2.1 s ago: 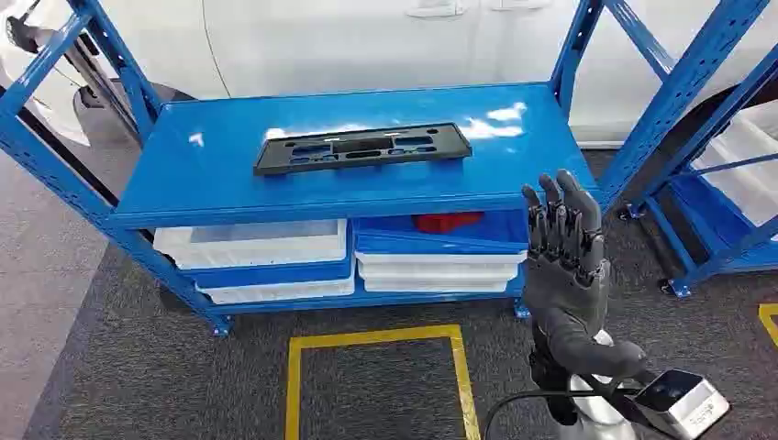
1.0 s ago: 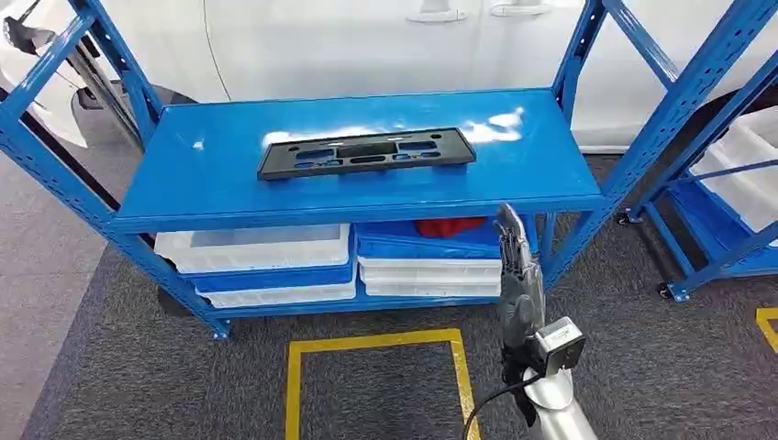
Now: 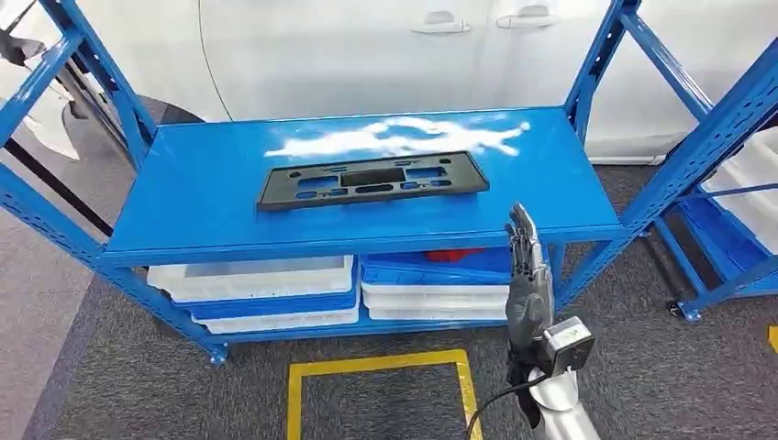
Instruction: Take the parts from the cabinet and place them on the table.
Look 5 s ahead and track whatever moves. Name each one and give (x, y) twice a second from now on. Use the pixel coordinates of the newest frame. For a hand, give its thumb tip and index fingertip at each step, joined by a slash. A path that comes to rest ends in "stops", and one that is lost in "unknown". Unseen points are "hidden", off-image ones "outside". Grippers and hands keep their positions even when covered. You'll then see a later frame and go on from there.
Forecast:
black license plate holder: (373, 180) (396, 185) (387, 200) (396, 225) (387, 254) (393, 263) (378, 267) (387, 268) (372, 272) (381, 270) (386, 264)
right robot hand: (534, 301)/(518, 205) (526, 300)/(511, 203) (530, 298)/(516, 202) (525, 300)/(508, 204) (503, 313)/(500, 199) (466, 337)/(454, 206) (378, 330)/(382, 249) (371, 326)/(341, 270) (361, 321)/(324, 268) (360, 301)/(320, 258) (364, 291)/(328, 256)

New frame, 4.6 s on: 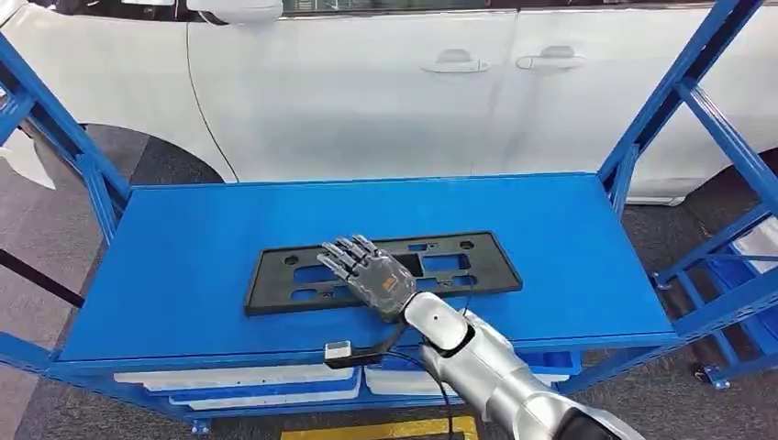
black license plate holder: (384, 270) (386, 263) (389, 256) (391, 250) (398, 248) (410, 241) (424, 232) (437, 223) (450, 221) (461, 228) (475, 249)
right robot hand: (360, 297)/(320, 256) (365, 289)/(330, 256) (370, 282)/(341, 255) (376, 275)/(350, 253) (383, 270)/(357, 251) (409, 270)/(385, 248) (441, 272)/(418, 245) (473, 274)/(451, 242) (487, 275)/(463, 241) (498, 281)/(468, 246) (507, 298)/(473, 263)

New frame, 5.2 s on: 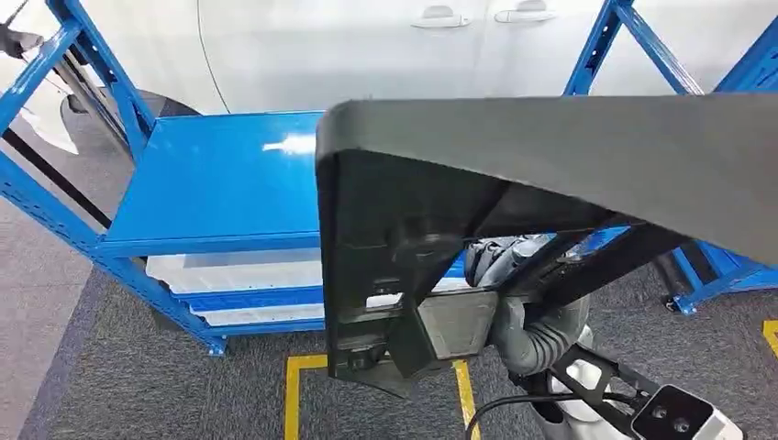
black license plate holder: (481, 255) (487, 260) (485, 274) (474, 264) (453, 279) (429, 301) (438, 330) (468, 363) (480, 383) (488, 388) (486, 398)
right robot hand: (511, 301)/(475, 269) (513, 302)/(477, 273) (517, 309)/(483, 285) (522, 292)/(492, 271) (511, 285)/(490, 263) (497, 283)/(485, 259) (498, 294)/(487, 266) (510, 313)/(495, 281) (515, 325)/(498, 289) (518, 327)/(501, 292) (519, 342)/(502, 304)

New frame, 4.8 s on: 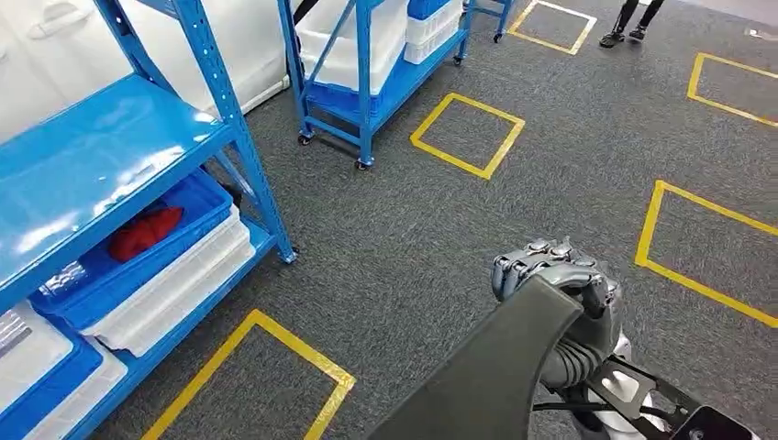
black license plate holder: (492, 391) (475, 407) (470, 399) (511, 298) (480, 275) (444, 330) (437, 334) (447, 322) (452, 320) (461, 320) (466, 319)
right robot hand: (519, 328)/(502, 294) (518, 363)/(503, 320) (525, 369)/(509, 321) (559, 258)/(535, 226) (539, 243)/(520, 208) (510, 285)/(493, 243) (505, 290)/(488, 244) (511, 286)/(495, 242) (514, 286)/(497, 243) (521, 285)/(504, 242) (523, 279)/(503, 238)

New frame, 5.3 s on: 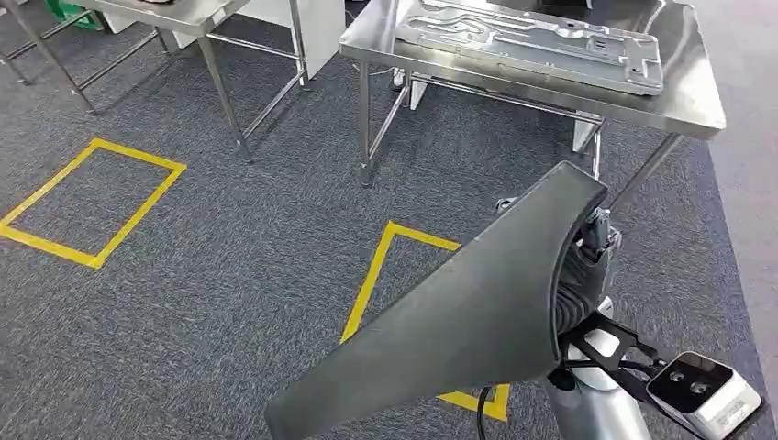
black license plate holder: (468, 316) (464, 316) (459, 331) (466, 338) (471, 344) (477, 350) (505, 357) (515, 361) (517, 362) (509, 355) (500, 345)
right robot hand: (521, 275)/(501, 236) (517, 271)/(497, 233) (514, 276)/(495, 238) (515, 277)/(494, 240) (516, 277)/(494, 242) (517, 277)/(495, 243) (526, 279)/(502, 249) (530, 282)/(506, 252) (531, 282)/(507, 254) (532, 279)/(508, 250) (533, 276)/(508, 246)

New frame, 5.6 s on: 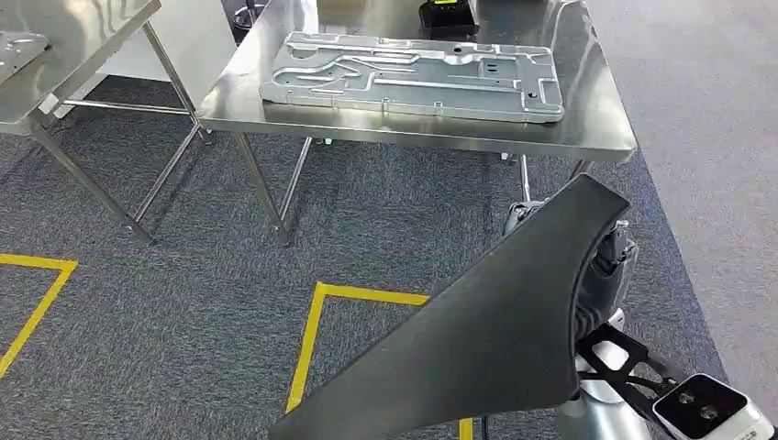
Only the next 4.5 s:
black license plate holder: (489, 334) (508, 338) (571, 359) (571, 362) (589, 359) (607, 356) (622, 356) (628, 359) stops
right robot hand: (535, 272)/(509, 241) (546, 272)/(519, 239) (568, 282)/(540, 248) (569, 284)/(541, 250) (581, 285)/(553, 250) (592, 286)/(565, 250) (601, 289)/(575, 252) stops

